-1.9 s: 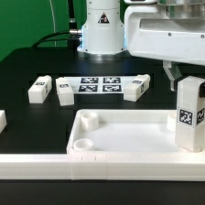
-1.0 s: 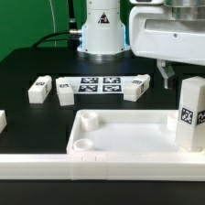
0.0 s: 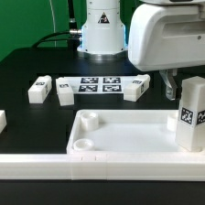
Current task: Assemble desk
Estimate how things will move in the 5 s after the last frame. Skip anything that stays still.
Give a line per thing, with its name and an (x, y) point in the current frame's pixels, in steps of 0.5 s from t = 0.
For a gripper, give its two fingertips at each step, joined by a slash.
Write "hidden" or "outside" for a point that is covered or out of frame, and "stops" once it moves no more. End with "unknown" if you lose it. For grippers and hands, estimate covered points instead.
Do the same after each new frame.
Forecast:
gripper: (179, 97)/outside (184, 98)/outside (190, 96)/outside (184, 96)/outside (182, 96)/(203, 97) (182, 95)/(202, 98) (186, 93)/(200, 98) (184, 92)/outside (179, 91)/outside (176, 94)/outside (176, 97)/outside

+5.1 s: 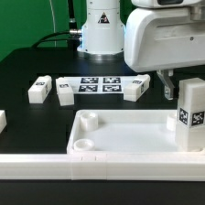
gripper: (176, 97)/outside (187, 96)/outside (185, 95)/outside (184, 94)/(203, 97) (187, 93)/(202, 98) (182, 91)/outside (175, 91)/outside (173, 94)/outside (174, 97)/outside (184, 95)/(202, 92) (184, 94)/(203, 93)

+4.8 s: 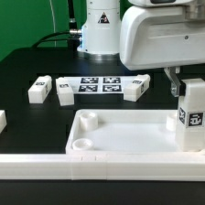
white desk leg: (193, 115) (192, 115) (177, 114) (181, 112) stops
white desk top: (139, 135) (138, 135) (126, 129) (127, 131) stops
gripper: (183, 94)/(203, 92) (184, 93)/outside (168, 92)/(188, 96) (157, 89)/(199, 97) (144, 65)/(185, 69) (140, 66)/(180, 70) (137, 62)/(174, 64) (125, 69)/(158, 71) (116, 76)/(145, 79) (115, 77)/(144, 81) (108, 83)/(135, 88)

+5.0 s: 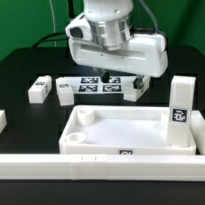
white desk leg: (137, 88) (137, 88) (137, 88) (137, 88) (137, 88) (135, 87) (132, 85) (129, 82) (126, 79) (126, 74) (125, 79)
gripper: (108, 83)/(135, 88) (108, 83)/(135, 88) (110, 85)/(138, 87) (112, 84)/(140, 86) (113, 88)/(140, 92) (116, 89)/(141, 93) (124, 91)/(136, 92) (121, 81)/(133, 81) (116, 82)/(130, 82) (114, 69)/(129, 68) (114, 68)/(130, 67)

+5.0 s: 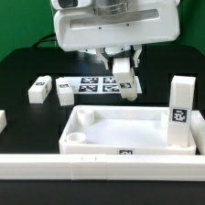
white desk leg: (125, 79) (122, 74) (119, 80) (106, 87) (95, 90) (90, 92) (77, 96) (76, 99) (75, 102) (74, 105) (73, 106)
gripper: (114, 68)/(130, 67) (112, 55)/(129, 54) (109, 60)/(127, 58) (97, 60)/(116, 59) (84, 64)/(104, 64) (82, 63)/(102, 63) (64, 68)/(84, 68) (66, 69)/(86, 70) (64, 72)/(84, 72) (65, 78)/(85, 79) (58, 77)/(92, 79)

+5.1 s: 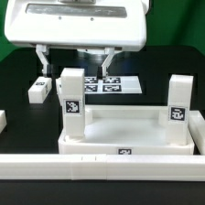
white desk leg: (179, 110) (179, 110) (179, 110) (179, 110) (179, 110) (180, 110) (183, 110) (187, 110) (191, 110) stops
white desk leg: (73, 106) (73, 106) (73, 106) (73, 106) (73, 106) (73, 106) (75, 106) (78, 106) (83, 107) stops
white desk top: (126, 130) (126, 130) (126, 130) (126, 130) (126, 130) (127, 130) (130, 130) (133, 130) (135, 131) stops
gripper: (54, 77)/(96, 79) (49, 72)/(94, 74) (49, 69)/(95, 69) (55, 81)/(99, 78) (53, 85)/(96, 82) (63, 85)/(83, 83) (64, 85)/(83, 84) (69, 84)/(84, 86) (80, 84)/(89, 88) (77, 83)/(92, 90) (67, 84)/(103, 89)

